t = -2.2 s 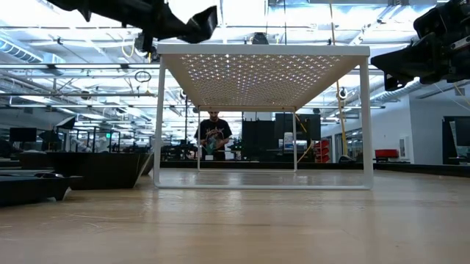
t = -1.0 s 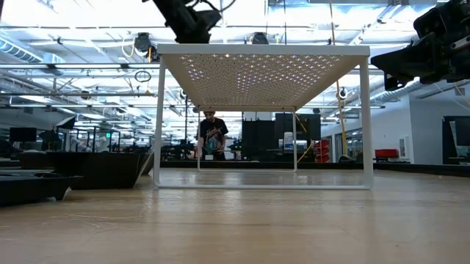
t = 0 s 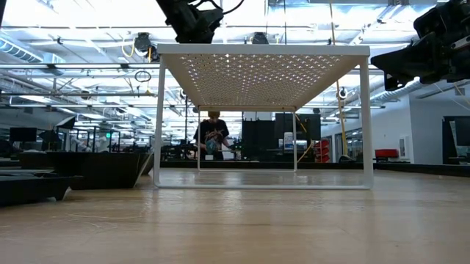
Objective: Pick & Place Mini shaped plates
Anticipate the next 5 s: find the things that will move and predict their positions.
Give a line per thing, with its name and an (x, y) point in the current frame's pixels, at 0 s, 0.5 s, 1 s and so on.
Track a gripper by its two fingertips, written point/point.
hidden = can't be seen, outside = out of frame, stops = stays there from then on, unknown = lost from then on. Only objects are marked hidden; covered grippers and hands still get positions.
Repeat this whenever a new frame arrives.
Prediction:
black mini bowl: (134, 164) (134, 164) (134, 164) (134, 164) (134, 164) (134, 164) (134, 164) (135, 164) (137, 164) (148, 165) (154, 165)
robot's left gripper: (212, 71)/(215, 70) (192, 60)/(195, 59) (95, 97)/(102, 98) (51, 144)/(60, 145) (59, 144)/(67, 145) (73, 147)/(97, 144) (21, 146)/(56, 147) (14, 160)/(49, 165) (60, 158)/(87, 160) (83, 160)/(107, 160) (88, 159)/(109, 160)

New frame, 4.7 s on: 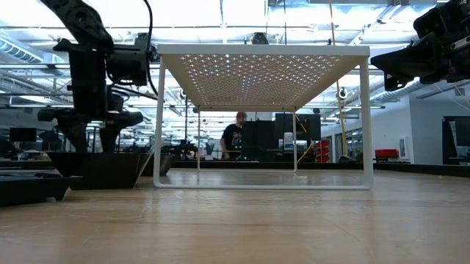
robot's left gripper: (87, 158)/(109, 159) (81, 158)/(102, 161) (76, 171)/(98, 173) (85, 165)/(105, 167) (79, 165)/(100, 168) (80, 165)/(100, 168) (82, 165)/(98, 167) (85, 166)/(95, 167) (85, 166)/(95, 167) (85, 166)/(95, 167) (91, 164)/(93, 164)

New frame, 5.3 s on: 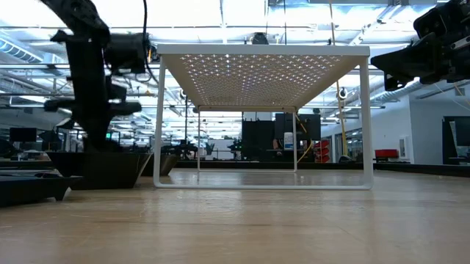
black mini bowl: (102, 150) (150, 76) (217, 41) (215, 48) (214, 53) hidden hidden hidden hidden hidden hidden
robot's left gripper: (100, 146)/(100, 146) (143, 73)/(143, 73) (207, 44)/(207, 44) (217, 51)/(218, 51) (212, 53)/(214, 52) (209, 55)/(216, 51) (198, 46)/(212, 39) (118, 96)/(137, 93) (124, 151)/(144, 144) (127, 167)/(146, 161) (136, 164)/(142, 162)

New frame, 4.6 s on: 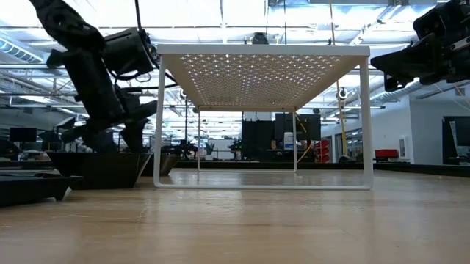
black mini bowl: (154, 165) (154, 165) (152, 111) (184, 74) (225, 42) hidden hidden hidden hidden hidden hidden
robot's left gripper: (127, 167)/(145, 162) (139, 162)/(142, 161) (150, 110)/(150, 109) (162, 51)/(162, 50) (214, 44)/(214, 44) (215, 65)/(215, 65) (211, 67)/(217, 63) (189, 42)/(192, 30) (127, 69)/(131, 59) (81, 139)/(99, 129) (75, 163)/(94, 155)

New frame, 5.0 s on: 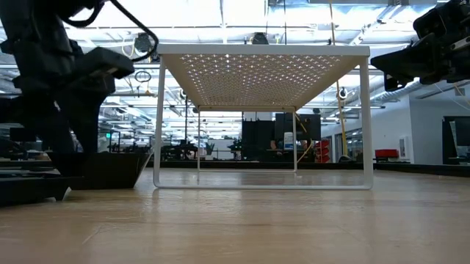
black faceted mini bowl: (99, 170) (96, 170) (94, 170) (80, 154) (103, 75) hidden hidden hidden hidden hidden hidden
robot's left gripper: (75, 163)/(94, 155) (67, 168)/(86, 161) (67, 168)/(81, 164) (72, 154)/(72, 154) (111, 73)/(111, 73) (139, 8)/(139, 8) (184, 17)/(184, 17) (210, 69)/(210, 68) (213, 75)/(214, 75) (210, 77)/(212, 74) (194, 64)/(196, 62)

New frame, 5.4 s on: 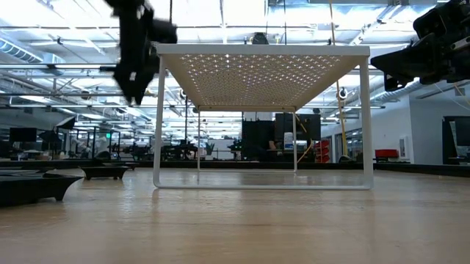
black shallow mini plate: (121, 166) (121, 166) (121, 166) (121, 166) (123, 166) (126, 165) (144, 74) (166, 1) (202, 14) (219, 34) hidden
robot's left gripper: (129, 106)/(136, 107) (107, 156)/(122, 157) (105, 161)/(120, 162) (106, 168)/(121, 169) (110, 169)/(120, 169) (120, 161)/(122, 161) (140, 96)/(141, 96) outside (219, 23)/(219, 22) (217, 38)/(217, 38) (238, 63)/(239, 62)

